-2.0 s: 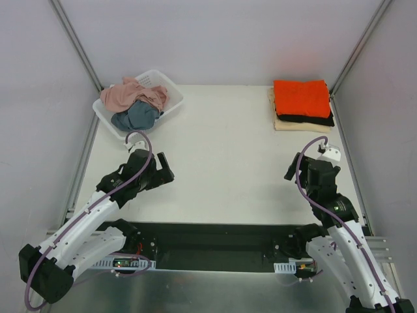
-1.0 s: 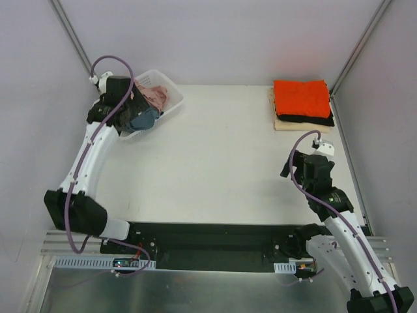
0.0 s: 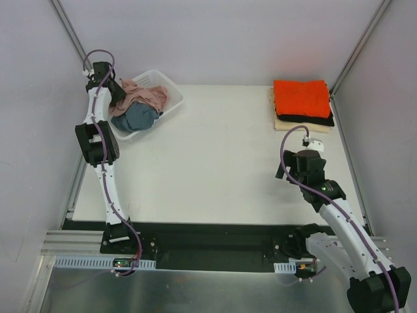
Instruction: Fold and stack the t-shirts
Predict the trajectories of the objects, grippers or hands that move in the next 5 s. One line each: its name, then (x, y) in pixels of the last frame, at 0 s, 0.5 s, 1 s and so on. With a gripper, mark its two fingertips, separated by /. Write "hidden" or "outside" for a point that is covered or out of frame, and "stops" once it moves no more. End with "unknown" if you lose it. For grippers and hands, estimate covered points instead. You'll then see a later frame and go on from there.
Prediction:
pink t-shirt: (137, 96) (141, 95) (145, 93) (157, 85) (230, 106) (234, 150) (228, 166) (227, 170) (227, 170) (229, 168) (222, 134)
robot's left gripper: (116, 103)/(123, 97) (119, 88)/(120, 87) (132, 84)/(133, 83) (153, 46)/(154, 46) (219, 53)/(220, 54) (192, 127)/(215, 126) (177, 161)/(200, 157) (189, 189)/(211, 185) (192, 184)/(206, 179) (200, 165)/(201, 165) (182, 94)/(183, 94)
robot's right gripper: (280, 168)/(303, 174) (279, 168)/(302, 174) (277, 168)/(300, 172) (277, 167)/(299, 172) (280, 165)/(302, 170) (284, 168)/(307, 175) (272, 171)/(294, 176) (243, 151)/(261, 156) (241, 153)/(245, 154) (251, 144)/(251, 144) (274, 104)/(275, 104)

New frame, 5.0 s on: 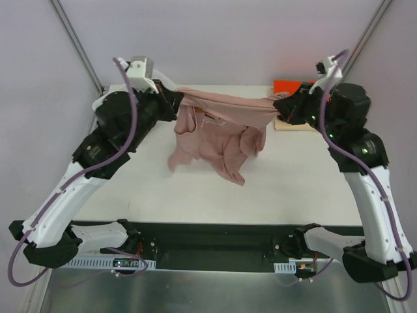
pink t-shirt: (222, 130) (226, 106) (230, 81) (210, 125) (210, 135) (212, 142) (211, 144) (210, 150) (218, 153) (228, 154) (228, 154)
robot's left gripper: (180, 92)/(181, 92) (171, 57)/(173, 57) (184, 24)/(185, 24) (146, 123)/(150, 122) (134, 162)/(159, 153) (172, 181)/(194, 176) (166, 180)/(186, 172) (153, 180)/(174, 174) (174, 160)/(195, 158) (173, 154)/(195, 152) (144, 195)/(165, 185)
robot's right gripper: (277, 102)/(277, 102) (285, 84)/(285, 84) (284, 47)/(285, 47) (254, 149)/(256, 148) (230, 164)/(250, 161) (258, 140)/(277, 146) (252, 146)/(270, 153) (256, 163)/(274, 173) (266, 177)/(284, 189) (279, 159)/(298, 170) (288, 160)/(308, 171)

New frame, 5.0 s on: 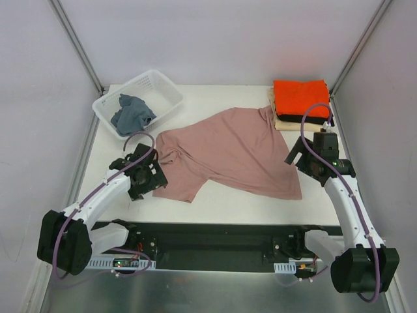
pink t-shirt: (228, 154) (228, 154) (228, 154) (229, 154) (229, 154) (229, 155) (221, 150) (200, 142) (200, 163) (223, 182) (230, 185)
robot's left gripper: (143, 196)/(163, 186) (150, 198)/(161, 191) (155, 194)/(160, 191) (159, 191)/(160, 191) (158, 188)/(159, 188) (158, 188)/(159, 188) (155, 169)/(156, 169) (99, 101)/(99, 101) outside (142, 55)/(142, 55) (180, 117)/(180, 117)
robot's right gripper: (288, 160)/(308, 171) (289, 164)/(309, 176) (289, 167)/(309, 179) (300, 179)/(318, 195) (295, 190)/(308, 202) (298, 195)/(303, 199) (296, 174)/(296, 175) (343, 112)/(343, 113) (400, 119)/(400, 119) (329, 124)/(331, 125) (304, 141)/(305, 141)

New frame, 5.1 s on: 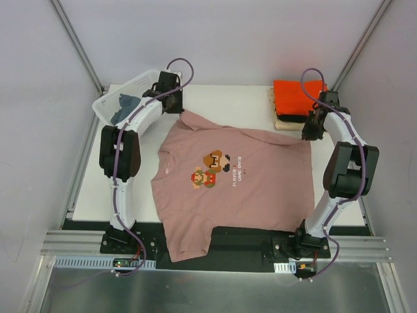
pink t-shirt: (231, 184) (231, 186) (231, 190) (230, 194) (230, 195) (230, 196) (231, 194) (233, 185) (237, 171) stops
robot's left gripper: (181, 111)/(182, 111) (175, 124)/(176, 124) (168, 140)/(168, 140) (168, 164)/(168, 164) (162, 185)/(170, 182) (164, 169)/(188, 163) (171, 163)/(192, 157) (176, 152)/(195, 145) (180, 139)/(198, 132) (183, 140)/(203, 134) (173, 176)/(195, 171)
robot's right gripper: (303, 138)/(305, 139) (305, 139)/(307, 140) (311, 147)/(312, 147) (314, 150)/(315, 150) (310, 161)/(322, 164) (296, 152)/(317, 161) (283, 159)/(300, 169) (288, 146)/(305, 156) (289, 138)/(306, 147) (294, 136)/(313, 145) (302, 148)/(322, 161)

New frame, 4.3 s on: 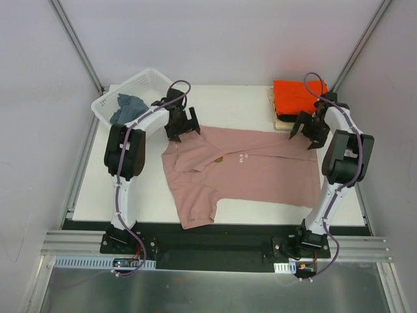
pink t-shirt: (237, 171) (237, 170) (237, 169) (237, 169) (237, 169) (238, 168) (238, 168) (238, 167) (238, 165) (237, 161) (238, 155)
robot's left gripper: (181, 140)/(200, 133) (178, 151)/(200, 146) (172, 218)/(189, 213) (180, 225)/(191, 222) (186, 222)/(187, 222) (192, 212)/(193, 212) (192, 208)/(193, 208) (194, 203)/(195, 203) (194, 191)/(194, 191) (195, 178)/(196, 178) (193, 155)/(194, 155)
robot's right gripper: (291, 138)/(309, 148) (300, 142)/(319, 153) (301, 156)/(320, 169) (301, 157)/(320, 170) (302, 158)/(320, 173) (305, 187)/(318, 207) (303, 196)/(312, 215) (306, 202)/(310, 211) (307, 196)/(307, 196) (311, 184)/(311, 184) (310, 172)/(310, 172)

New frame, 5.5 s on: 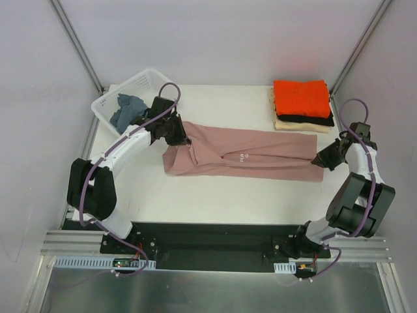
robot's left gripper: (189, 142)/(190, 142) (191, 133)/(192, 133) (179, 136)/(199, 130) (193, 149)/(206, 145) (199, 153)/(203, 152) (206, 143)/(206, 143) (214, 131)/(224, 126) (211, 126)/(228, 118) (225, 134)/(242, 127) (235, 127)/(249, 122) (228, 123)/(243, 119)
robot's right gripper: (313, 162)/(313, 162) (310, 154)/(310, 155) (301, 141)/(317, 156) (294, 155)/(312, 169) (295, 155)/(314, 169) (295, 156)/(314, 169) (300, 156)/(319, 169) (299, 154)/(317, 168) (298, 155)/(317, 168) (298, 156)/(317, 169) (287, 147)/(306, 158)

